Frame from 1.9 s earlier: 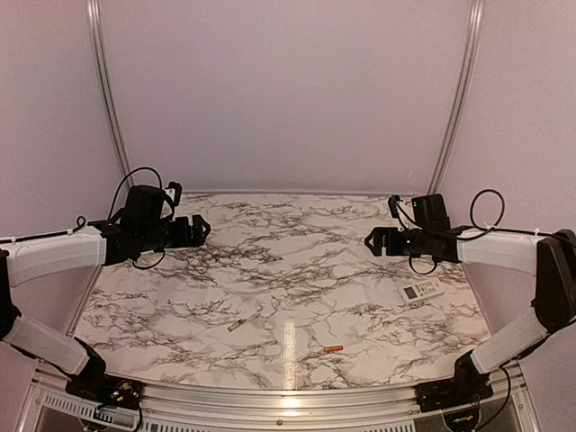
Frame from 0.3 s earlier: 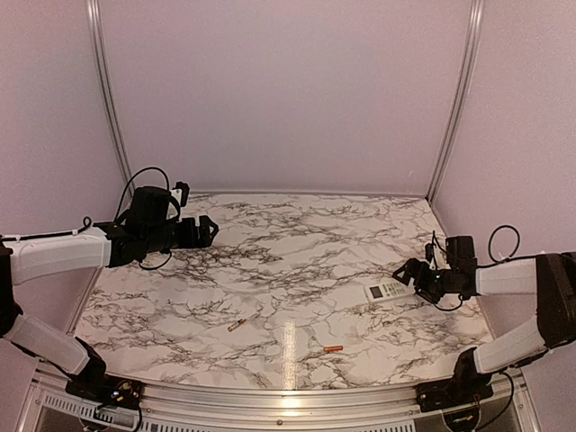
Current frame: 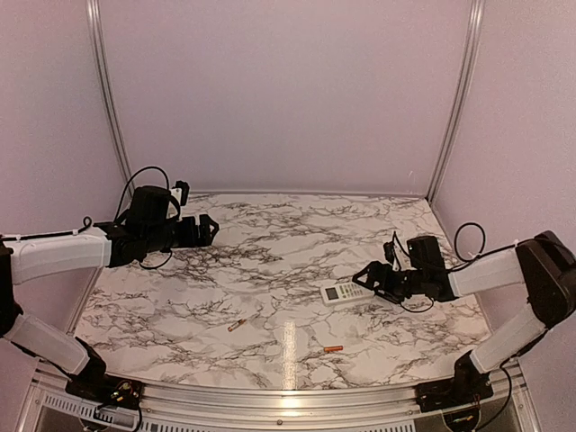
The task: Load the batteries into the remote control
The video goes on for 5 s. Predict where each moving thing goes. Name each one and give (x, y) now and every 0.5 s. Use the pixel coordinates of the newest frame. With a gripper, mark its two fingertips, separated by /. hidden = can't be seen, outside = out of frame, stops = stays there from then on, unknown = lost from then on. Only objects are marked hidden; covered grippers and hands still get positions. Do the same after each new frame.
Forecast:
white remote control: (347, 293) (286, 298) (285, 298) (285, 298) (285, 298) (285, 296) (288, 254) (282, 200) (284, 190) stops
robot's left gripper: (188, 229)/(218, 227) (188, 233)/(218, 230) (191, 239)/(219, 238) (190, 234)/(218, 233) (190, 233)/(218, 231) (190, 233)/(218, 231) (185, 229)/(214, 225) (203, 222)/(225, 223) (232, 207)/(258, 211) (262, 213)/(284, 217) (276, 213)/(283, 214)
robot's right gripper: (353, 279)/(373, 291) (296, 290)/(315, 296) (294, 275)/(316, 260) (277, 291)/(288, 265) (278, 312)/(284, 284) (278, 310)/(281, 290) (281, 297)/(286, 282) (273, 198)/(282, 190) (283, 178)/(295, 180) (277, 179)/(290, 182) (276, 182)/(290, 185)

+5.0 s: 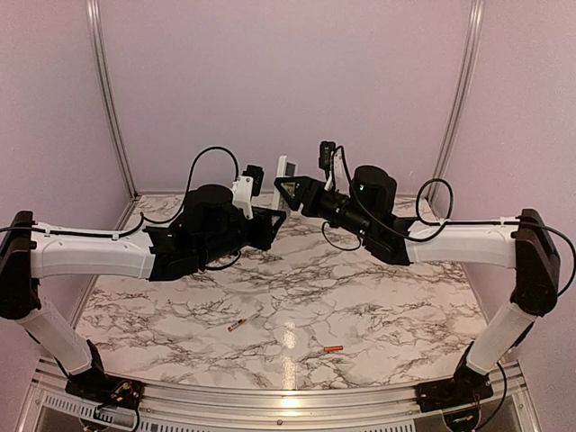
white remote control: (283, 191) (263, 192) (265, 198) (272, 211) (277, 221) (279, 226) (290, 219) (300, 215) (294, 221) (282, 252) (278, 262)
white battery cover: hidden hidden hidden (252, 225) (254, 229) (258, 233) (268, 225) (278, 223) (272, 234) (262, 271) (259, 283)
robot's left gripper: (276, 213)/(283, 214) (257, 213)/(263, 215) (242, 220)/(248, 225) (245, 222)/(249, 227) (251, 231)/(254, 236) (256, 234)/(258, 239) (255, 229)/(261, 250) (220, 196)/(249, 226) (227, 200)/(251, 223) (255, 237)/(262, 253) (264, 258)/(266, 266)
robot's right gripper: (276, 182)/(290, 185) (299, 155)/(321, 159) (318, 177)/(333, 185) (317, 193)/(325, 206) (308, 207)/(313, 219) (298, 220)/(300, 228) (305, 220)/(306, 224) (323, 208)/(324, 210) (317, 218)/(318, 218) (300, 247)/(299, 246) (297, 256)/(296, 254)

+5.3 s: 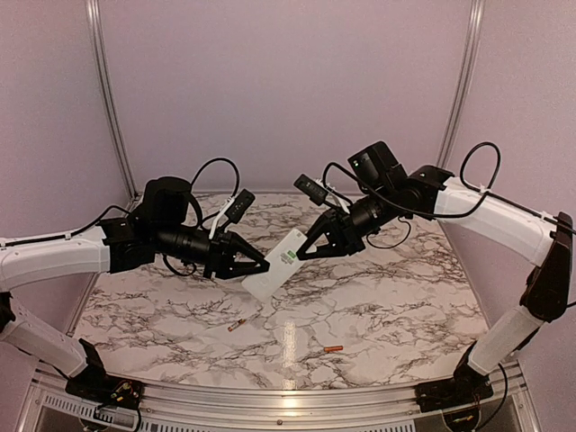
white remote control: (276, 265) (277, 249) (279, 233) (287, 242) (289, 244) (298, 234) (306, 221) (300, 221) (300, 220) (304, 216) (307, 213)
white battery cover: (258, 286) (260, 273) (263, 259) (269, 266) (271, 268) (278, 253) (284, 235) (278, 234) (278, 232) (280, 227) (283, 225)
robot's left gripper: (267, 263)/(268, 266) (266, 248)/(267, 250) (267, 234)/(266, 236) (274, 241)/(274, 243) (277, 245)/(276, 249) (257, 236)/(265, 238) (260, 237)/(272, 231) (274, 234)/(283, 226) (278, 233)/(283, 227) (281, 226)/(284, 222) (280, 227)/(284, 220)
robot's right gripper: (298, 257)/(297, 254) (303, 238)/(304, 224) (310, 229)/(311, 213) (292, 239)/(289, 233) (288, 236)/(287, 235) (307, 219)/(308, 220) (314, 207)/(315, 208) (305, 211)/(306, 212) (304, 210)/(305, 212) (311, 204)/(312, 206) (314, 202)/(314, 204)

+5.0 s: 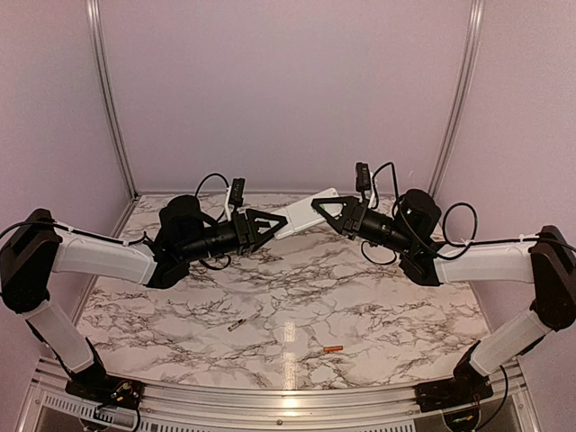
white remote control: (307, 213) (309, 216) (310, 215) (311, 213) (324, 215) (344, 217) (342, 229) (338, 238) (329, 250) (304, 258) (303, 261)
white battery cover: (283, 225) (284, 228) (286, 226) (287, 224) (282, 229) (273, 249) (268, 282) (264, 290) stops
robot's left gripper: (280, 227)/(284, 220) (279, 229)/(282, 225) (280, 228)/(281, 226) (278, 226)/(279, 225) (276, 217)/(276, 216) (266, 250)/(267, 249) (261, 282)/(262, 281) (252, 292)/(258, 287) (236, 268)/(249, 263) (261, 242)/(271, 244) (273, 271)/(280, 275)
robot's right gripper: (314, 202)/(314, 204) (316, 205)/(317, 207) (318, 204)/(319, 206) (319, 204)/(320, 205) (326, 205)/(328, 206) (350, 207)/(351, 209) (347, 218)/(348, 219) (343, 226)/(344, 227) (337, 239)/(337, 240) (308, 248)/(308, 249) (304, 248)/(304, 249)

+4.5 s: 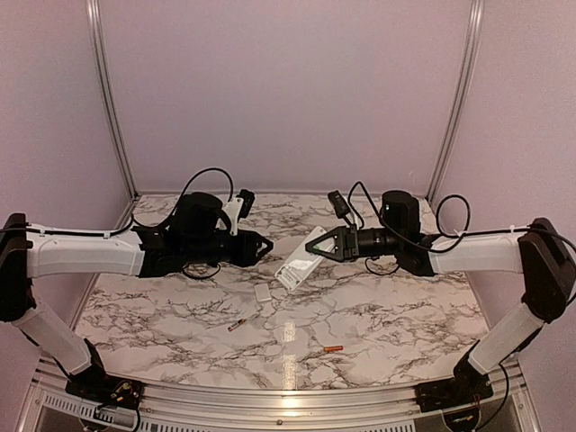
white remote control: (304, 258) (303, 261) (305, 262) (314, 260) (323, 257) (324, 260) (326, 260) (329, 262) (333, 267) stops
robot's left gripper: (261, 244)/(272, 246) (273, 271)/(281, 275) (285, 277)/(292, 281) (279, 274)/(291, 280) (235, 291)/(248, 300) (225, 315)/(234, 323) (231, 319)/(236, 324) (235, 324)/(238, 328) (242, 327)/(244, 329) (250, 321)/(251, 324) (250, 323)/(250, 327)
robot's right gripper: (307, 248)/(307, 249) (304, 248)/(304, 249) (302, 249)/(303, 250) (305, 239)/(306, 240) (318, 241)/(319, 242) (318, 242)/(320, 243) (321, 241)/(322, 242) (323, 242)/(324, 243) (329, 249)/(330, 250) stops

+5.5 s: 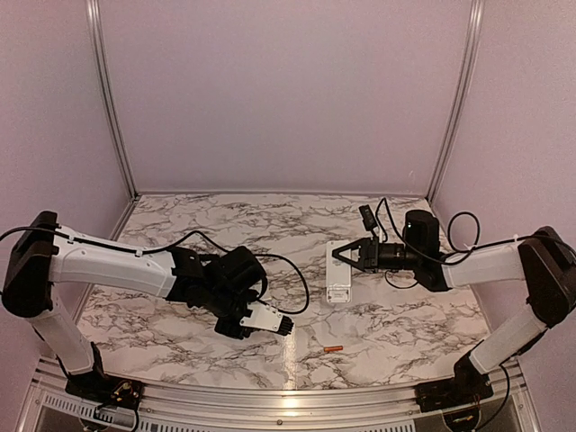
white remote control: (338, 272) (340, 270) (341, 268) (346, 265) (350, 264) (355, 263) (358, 260) (358, 260) (359, 260) (358, 262) (357, 264)
robot's left gripper: (259, 325)/(258, 329) (260, 329)/(258, 333) (263, 318)/(255, 336) (245, 236)/(269, 274) (234, 264)/(273, 257) (245, 298)/(272, 284) (256, 304)/(276, 293) (258, 308)/(273, 300) (260, 307)/(269, 303) (246, 313)/(249, 312) (242, 310)/(245, 311)
robot's right gripper: (334, 253)/(335, 254) (337, 249)/(337, 250) (337, 249)/(337, 250) (337, 249)/(338, 250) (346, 246)/(347, 247) (353, 242)/(354, 243) (355, 241)/(356, 242) (355, 242)/(356, 242) (357, 241)/(358, 242) (357, 242)/(358, 242) (353, 246)/(354, 247)

